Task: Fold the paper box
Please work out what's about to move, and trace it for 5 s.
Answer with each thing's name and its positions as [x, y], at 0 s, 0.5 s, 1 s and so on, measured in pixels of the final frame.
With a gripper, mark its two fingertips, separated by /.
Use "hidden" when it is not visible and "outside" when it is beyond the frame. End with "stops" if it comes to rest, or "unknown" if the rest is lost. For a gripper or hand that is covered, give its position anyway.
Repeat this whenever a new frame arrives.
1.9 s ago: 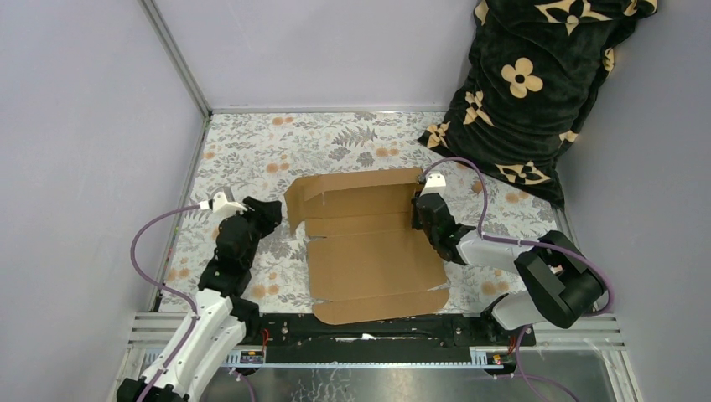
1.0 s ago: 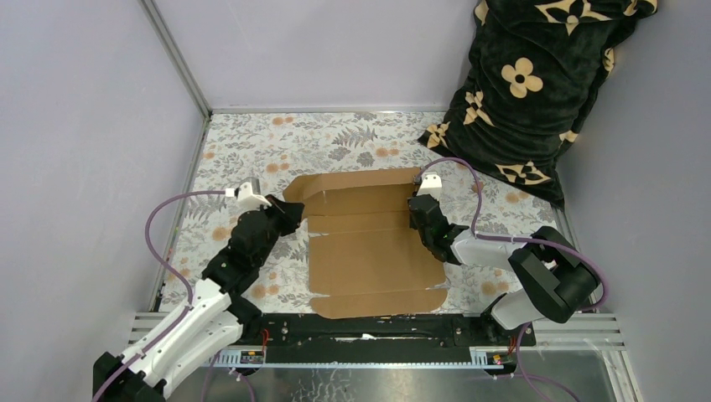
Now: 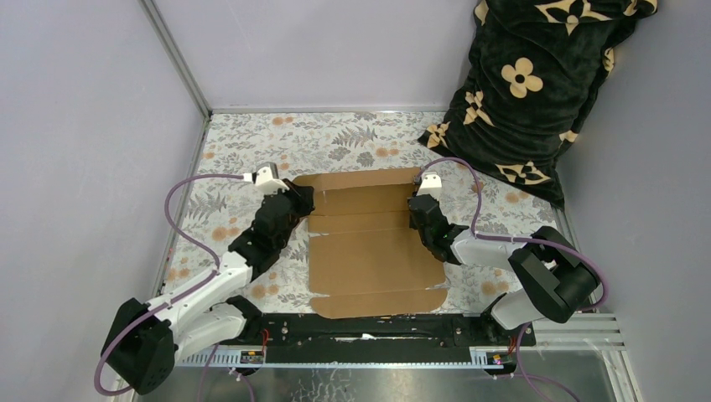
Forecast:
robot's left gripper: [311, 186]/[311, 186] [316, 185]/[316, 185] [320, 186]/[320, 186] [324, 186]/[324, 186] [325, 187]/[325, 187] [328, 185]/[328, 185] [332, 184]/[332, 184] [313, 183]/[313, 182] [306, 192]/[306, 192] [301, 202]/[302, 201] [296, 206]/[297, 205]
robot's right gripper: [417, 207]/[417, 207] [418, 209]/[418, 209] [419, 209]/[419, 209] [419, 210]/[419, 210] [420, 213]/[420, 212] [420, 213]/[420, 213] [420, 213]/[420, 213] [422, 214]/[422, 214] [427, 201]/[428, 201] [424, 195]/[424, 195] [425, 196]/[425, 196]

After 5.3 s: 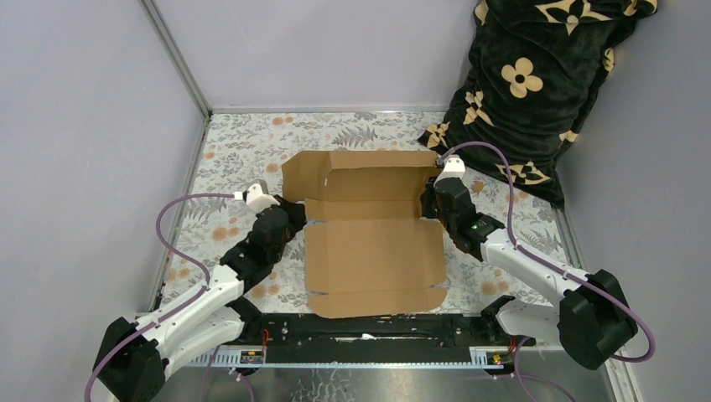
brown cardboard box: [370, 231] [371, 233] [372, 235] [372, 236] [373, 237] [373, 237] [373, 239] [373, 242] [375, 244] [378, 251] [381, 256]
robot's left gripper: [302, 205]/[303, 204] [308, 205]/[309, 204] [327, 209]/[328, 209] [337, 212]/[338, 212] [341, 216]/[341, 216] [336, 205]/[337, 204] [299, 198]/[304, 195] [265, 198]/[278, 189] [261, 197]/[277, 187] [272, 200]/[289, 194] [301, 207]/[318, 206]
robot's right gripper: [424, 196]/[424, 196] [422, 198]/[422, 198] [422, 202]/[422, 202] [422, 204]/[423, 204] [424, 203]/[424, 203] [424, 205]/[424, 205] [422, 205]/[422, 205] [419, 206]/[419, 205] [423, 207]/[423, 207] [418, 208]/[418, 208] [416, 211]/[416, 211]

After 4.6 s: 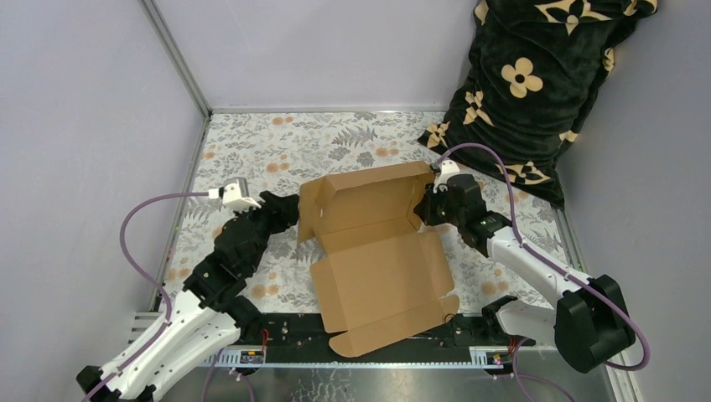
robot's left gripper: [281, 200]/[298, 195] [303, 208]/[320, 207] [311, 214]/[326, 214] [315, 222]/[330, 222] [324, 228]/[340, 229] [317, 222]/[336, 223] [318, 223]/[336, 223] [310, 236]/[328, 236] [312, 230]/[330, 230] [316, 227]/[335, 230] [319, 224]/[338, 227]

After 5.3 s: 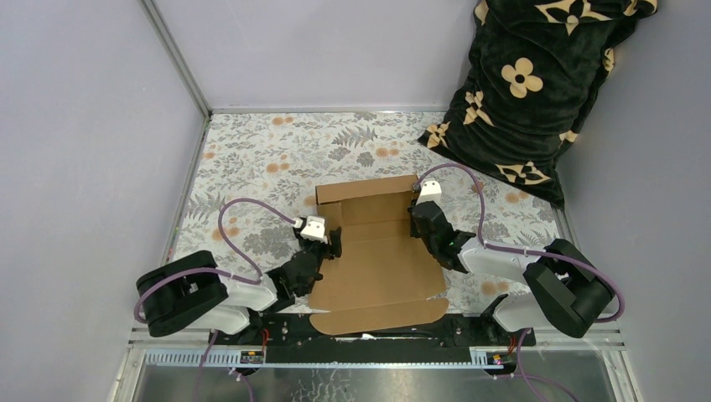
brown cardboard box: [375, 257] [375, 257] [372, 259] [369, 260] [366, 259] [362, 263] [359, 267] stops
robot's left gripper: [318, 222]/[339, 226] [316, 220]/[335, 221] [314, 216]/[323, 216] [314, 215]/[314, 215] [315, 212]/[315, 212] [308, 220]/[308, 220] [293, 227]/[305, 225] [283, 230]/[304, 228] [281, 230]/[312, 225] [272, 235]/[303, 222] [292, 234]/[308, 216]
robot's right gripper: [414, 216]/[414, 216] [413, 216]/[413, 216] [410, 218]/[410, 218] [410, 220]/[410, 220] [410, 221]/[410, 221] [405, 223]/[405, 223] [401, 226]/[402, 226] [400, 228]/[400, 228] [400, 228]/[400, 228] [399, 227]/[399, 227] [395, 226]/[395, 226]

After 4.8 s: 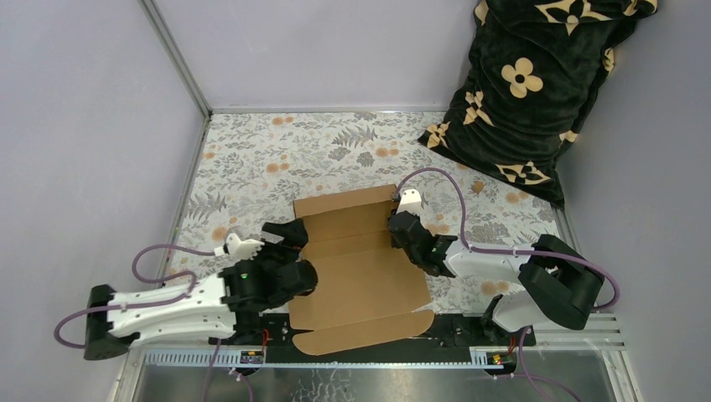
brown cardboard box: [357, 270] [358, 268] [363, 261] [364, 256] [366, 259] [378, 274] [383, 279] [383, 278] [384, 278] [392, 280] [396, 278]
robot's left gripper: [284, 240]/[300, 220] [304, 219]/[330, 206] [292, 213]/[322, 204] [288, 203]/[319, 194] [286, 196]/[316, 188] [292, 191]/[320, 184] [298, 191]/[325, 184] stops
robot's right gripper: [395, 226]/[395, 226] [394, 225]/[395, 225] [405, 217]/[405, 217] [399, 210]/[400, 210] [400, 208]/[400, 208] [407, 226]/[407, 226] [410, 236]/[418, 231] [405, 220]/[412, 217] [405, 220]/[409, 218] [409, 217]/[410, 216] [412, 213]/[413, 212]

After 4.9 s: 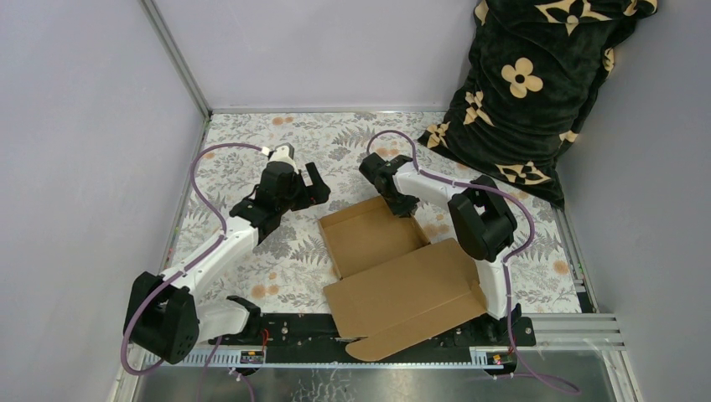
brown cardboard box: [397, 279] [393, 272] [390, 265] [387, 259] [387, 259] [387, 259] [387, 259] [387, 259] [420, 239] [423, 201] [404, 202]
robot's left gripper: [302, 195]/[328, 188] [301, 195]/[327, 188] [304, 190]/[329, 182] [319, 183]/[344, 179] [352, 186]/[375, 188] [351, 179]/[372, 184] [345, 182]/[364, 186] [346, 190]/[364, 194] [355, 192]/[358, 193] [339, 208]/[339, 208] [315, 229]/[315, 229]
robot's right gripper: [412, 214]/[414, 213] [398, 203]/[409, 194] [384, 163]/[406, 149] [420, 178]/[448, 172] [440, 195]/[468, 194] [452, 189]/[480, 190] [457, 189]/[485, 190] [456, 193]/[483, 194] [456, 195]/[482, 196] [457, 189]/[484, 190] [456, 187]/[482, 188]

